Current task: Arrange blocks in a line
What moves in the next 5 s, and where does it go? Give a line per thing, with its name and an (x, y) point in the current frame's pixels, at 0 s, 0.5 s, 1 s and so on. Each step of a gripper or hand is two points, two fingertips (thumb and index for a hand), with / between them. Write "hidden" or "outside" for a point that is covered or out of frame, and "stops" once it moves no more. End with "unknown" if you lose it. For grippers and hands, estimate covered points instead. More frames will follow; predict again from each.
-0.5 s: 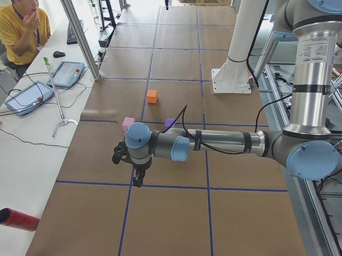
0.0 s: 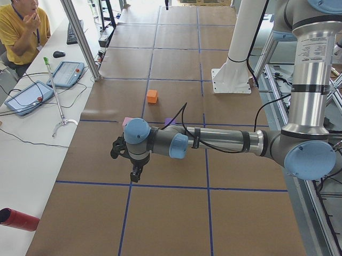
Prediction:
orange block: (152, 97) (152, 97) (152, 97) (152, 97) (152, 97) (152, 97) (151, 105) (149, 115) (151, 124) stops
left gripper: (134, 182)/(136, 175) (137, 148)/(139, 143) (140, 115)/(142, 111) (145, 99)/(146, 96) (151, 98)/(152, 94) (153, 101)/(153, 96) (151, 110)/(152, 104) (150, 119)/(150, 113) (151, 128)/(151, 121) (149, 130)/(149, 124) (139, 132)/(141, 126)

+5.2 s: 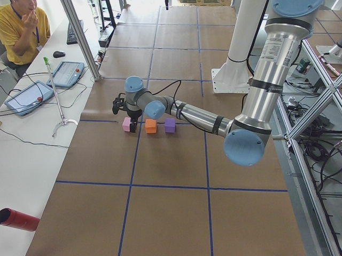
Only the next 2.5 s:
left gripper: (133, 132)/(134, 127) (132, 170)/(134, 163) (132, 192)/(134, 185) (133, 191)/(135, 185) stops
person's hand: (26, 15)/(34, 11) (26, 16)/(33, 13) (27, 18)/(36, 16) (31, 24)/(42, 23) (32, 26)/(43, 24) (33, 27)/(43, 24)

